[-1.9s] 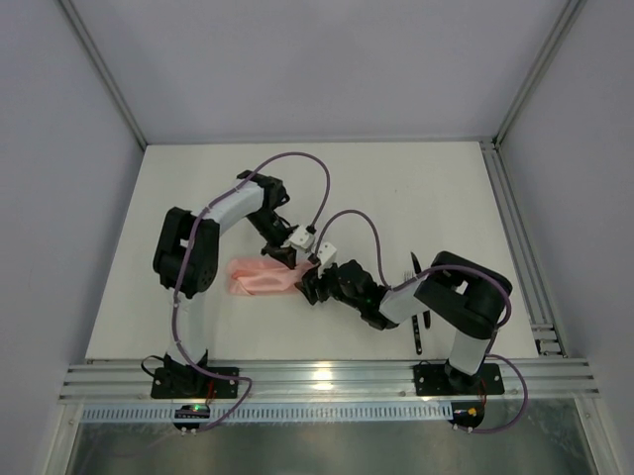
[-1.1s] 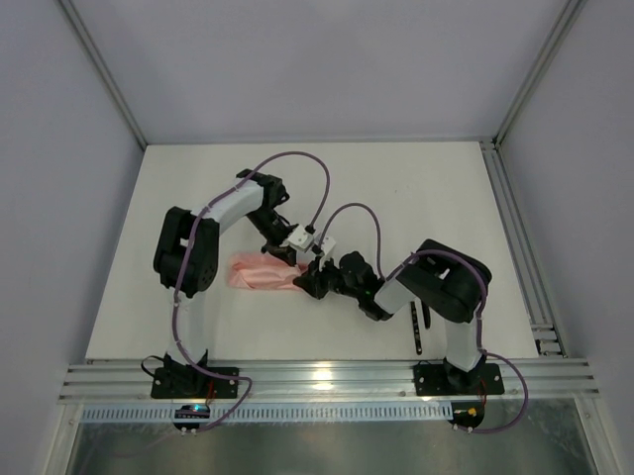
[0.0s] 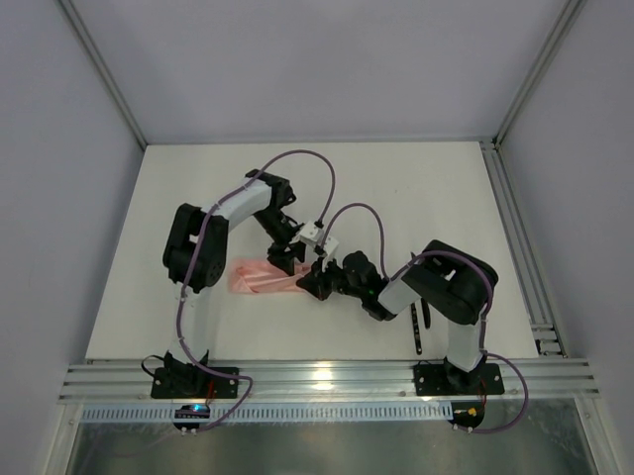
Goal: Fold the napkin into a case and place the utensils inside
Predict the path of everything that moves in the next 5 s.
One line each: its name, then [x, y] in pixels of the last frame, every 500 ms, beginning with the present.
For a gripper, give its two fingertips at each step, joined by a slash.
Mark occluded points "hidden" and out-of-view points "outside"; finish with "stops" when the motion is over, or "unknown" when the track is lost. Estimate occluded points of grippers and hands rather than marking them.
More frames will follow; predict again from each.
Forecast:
pink napkin: [272, 276] [273, 276] [275, 279] [276, 279] [281, 279] [279, 278] [276, 275] [277, 273] [277, 270] [277, 267] [277, 262]
robot's left gripper: [303, 264]/[294, 277] [308, 258]/[298, 273] [301, 274]/[297, 280] [298, 279]/[298, 279] [301, 279]/[301, 279] [299, 277]/[299, 277] [296, 274]/[296, 274] [296, 270]/[296, 270] [297, 268]/[297, 268] [297, 265]/[297, 265] [296, 261]/[296, 261]
robot's right gripper: [297, 281]/[297, 281] [298, 280]/[298, 280] [300, 283]/[300, 283] [299, 287]/[302, 282] [313, 290]/[321, 277] [315, 279]/[322, 266] [302, 280]/[308, 268] [312, 288]/[319, 276] [306, 281]/[313, 269] [304, 283]/[309, 275] [304, 281]/[306, 278]

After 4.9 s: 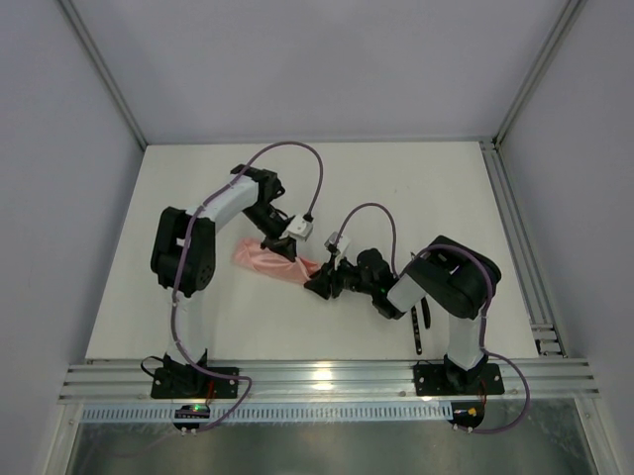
robot's left gripper: [296, 262]/[296, 262] [296, 260]/[296, 260] [297, 260]/[297, 260] [297, 260]/[297, 260] [297, 259]/[297, 259] [297, 258]/[297, 258] [298, 258]/[298, 258] [299, 257]/[299, 257] [294, 252]/[292, 261] [259, 240]/[264, 249] [255, 257]/[255, 257]
robot's right gripper: [304, 284]/[309, 277] [303, 283]/[309, 275] [300, 272]/[307, 261] [324, 263]/[336, 251] [309, 283]/[316, 268] [304, 271]/[313, 257] [304, 270]/[312, 258] [301, 268]/[303, 266] [304, 270]/[304, 269] [303, 272]/[303, 272] [301, 274]/[304, 273]

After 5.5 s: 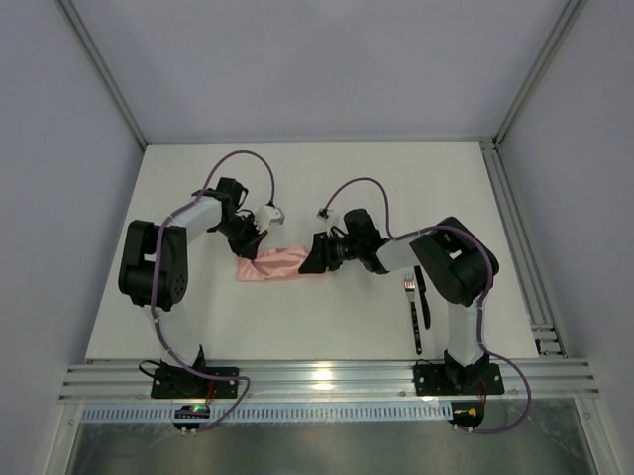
pink napkin: [281, 264] [285, 263] [285, 262] [285, 262] [285, 262] [285, 262] [285, 264] [283, 267] [277, 276] [276, 280] [275, 284]
robot's left gripper: [255, 259]/[255, 259] [256, 257]/[257, 258] [269, 232]/[275, 247] [289, 270]/[287, 297] [293, 258]/[290, 280] [292, 270]/[292, 270] [292, 271]/[292, 271] [290, 275]/[290, 275] [283, 281]/[283, 281] [280, 284]/[280, 284] [280, 287]/[280, 287]
robot's right gripper: [300, 271]/[306, 268] [308, 267]/[308, 267] [309, 268]/[309, 268] [309, 268]/[309, 268] [309, 269]/[309, 269] [308, 269]/[310, 270] [317, 264]/[327, 265] [316, 261]/[317, 261] [320, 252]/[339, 249] [356, 229]/[382, 209] [313, 316]/[316, 280]

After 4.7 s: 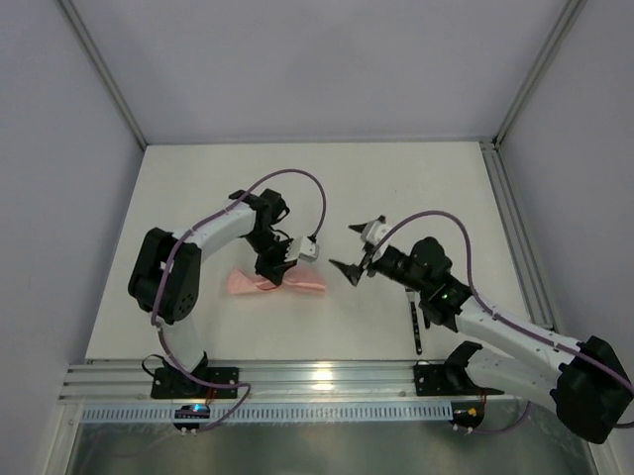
robot's left gripper: [280, 284]/[280, 284] [279, 288]/[279, 288] [277, 294]/[277, 294] [280, 284]/[277, 291] [273, 242]/[271, 255] [258, 263]/[261, 270] [255, 263]/[259, 271] [243, 235]/[252, 252] [243, 261]/[245, 264] [241, 263]/[246, 269] [216, 194]/[238, 216]
robot's right gripper: [331, 257]/[349, 227] [310, 315]/[312, 280] [299, 303]/[303, 278] [303, 290]/[303, 290] [308, 293]/[308, 293] [306, 291]/[311, 287] [317, 279]/[329, 270] [317, 260]/[327, 252] [305, 276]/[306, 275] [309, 280]/[311, 278] [350, 207]/[384, 201]

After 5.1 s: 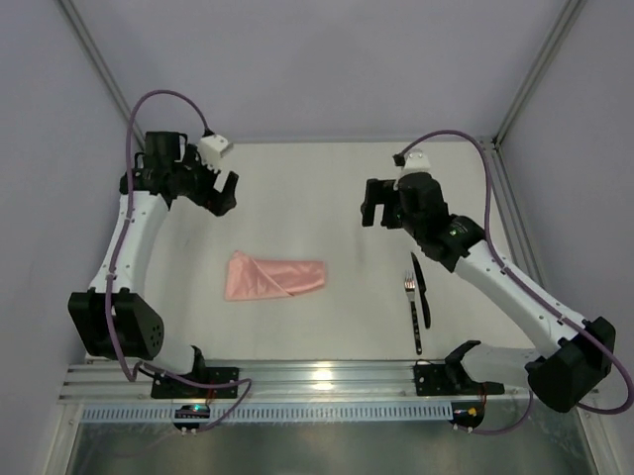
fork with black handle: [413, 314] [413, 314] [412, 313] [377, 263] [341, 226] [321, 225] [301, 224] [297, 244] [296, 256] [296, 259] hidden
black knife: [421, 290] [421, 290] [425, 290] [441, 294] [446, 298] [446, 298] [446, 298] hidden [446, 298] stops
robot's left gripper: [209, 185]/[235, 203] [204, 225]/[220, 230] [202, 244]/[219, 250] [219, 242]/[235, 252] [274, 248]/[286, 266] [284, 245]/[286, 247] [283, 247]/[283, 248] [274, 267]/[274, 267] [272, 280]/[272, 281] [266, 275]/[272, 289] [220, 247]/[232, 252]
robot's right gripper: [362, 209]/[396, 207] [401, 294]/[411, 296] [408, 317]/[419, 319] [382, 267]/[382, 267] [314, 232]/[315, 233] [296, 228]/[296, 228] [289, 227]/[301, 234] [294, 268]/[296, 251] [295, 264]/[292, 254] [297, 263]/[296, 259] [307, 269]/[306, 266]

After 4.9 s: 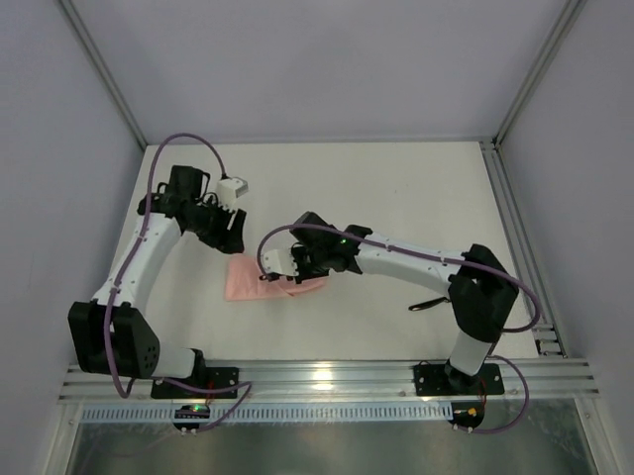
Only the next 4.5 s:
fork with black handle: hidden [305, 263] [299, 263] [287, 267] [281, 269] stops
robot's left gripper: [229, 241]/[244, 250] [224, 265]/[234, 268] [231, 271]/[235, 272] [235, 271]/[237, 272] [235, 271]/[237, 272] [230, 267]/[236, 269] [224, 264]/[236, 269] [224, 260]/[236, 266] stops
robot's right gripper: [304, 270]/[303, 266] [307, 265]/[306, 262] [310, 271]/[309, 268] [289, 274]/[289, 271] [281, 275]/[280, 266] [287, 256]/[288, 233] [394, 229]/[422, 234] [434, 297]/[439, 311] [434, 293]/[437, 306] [434, 300]/[436, 304]

